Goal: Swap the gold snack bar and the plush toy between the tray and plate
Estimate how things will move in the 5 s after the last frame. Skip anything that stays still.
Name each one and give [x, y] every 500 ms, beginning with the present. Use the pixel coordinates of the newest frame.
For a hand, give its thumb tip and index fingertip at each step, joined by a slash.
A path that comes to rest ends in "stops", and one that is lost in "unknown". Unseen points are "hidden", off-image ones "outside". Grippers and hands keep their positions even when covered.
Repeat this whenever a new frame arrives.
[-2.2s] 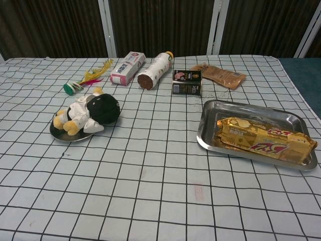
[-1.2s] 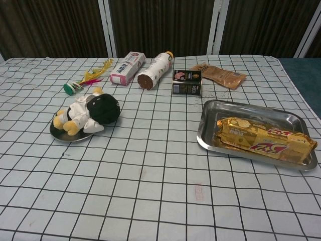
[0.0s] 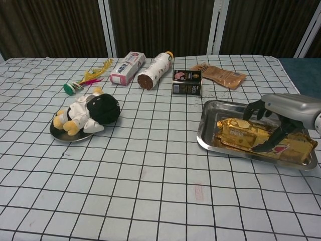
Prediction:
gold snack bar: [265, 141] [259, 134] [211, 107] [165, 94] [155, 105] stops
left robot hand: outside outside outside outside outside outside outside [7, 129]/[14, 81] [49, 135]/[66, 90] [67, 132]/[84, 90] [73, 126]/[90, 93]
right robot hand: [252, 149]/[244, 119] [244, 136]/[246, 111] [199, 111]/[201, 87] [157, 97]/[157, 65] [165, 101]/[159, 49] [185, 92]/[176, 36] outside outside outside outside outside

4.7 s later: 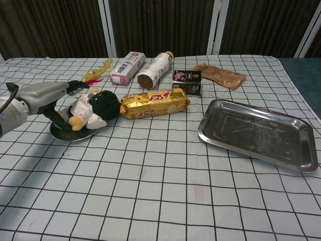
black and white plush toy: [90, 109] [90, 111] [96, 98] [143, 126] [153, 135] [154, 137] stops
left robot hand: [70, 128]/[89, 87] [76, 125]/[91, 98] [82, 115]/[96, 83] [123, 146]/[145, 108] [135, 146]/[156, 99] [107, 149]/[132, 89] [120, 115]/[141, 61] [154, 114]/[173, 68] [167, 118]/[180, 76] [153, 117]/[171, 79] [145, 119]/[159, 90]

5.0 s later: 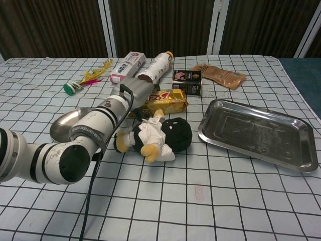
gold snack bar: [152, 103] [147, 91] [105, 94] [79, 107] [79, 116] [79, 118] stops
left robot hand: [145, 119]/[159, 90] [144, 105]/[153, 77] [104, 108]/[109, 79] [78, 120]/[83, 90] [74, 123]/[86, 88] [52, 111]/[69, 71] outside outside outside outside outside
right robot hand: outside outside outside outside outside outside outside outside [218, 149]/[184, 90] [183, 158]/[157, 106] [167, 159]/[150, 116]

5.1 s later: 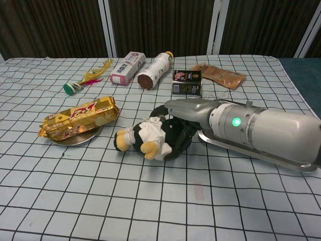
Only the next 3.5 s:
black and white plush toy: [154, 137] [162, 131] [208, 105] [252, 99] [264, 118] [263, 128] stops
right robot hand: [165, 159]/[150, 118] [166, 147]/[157, 111] [208, 120]/[201, 82] [253, 115]/[245, 78] [279, 126]/[262, 79] [292, 109]/[274, 49] outside outside

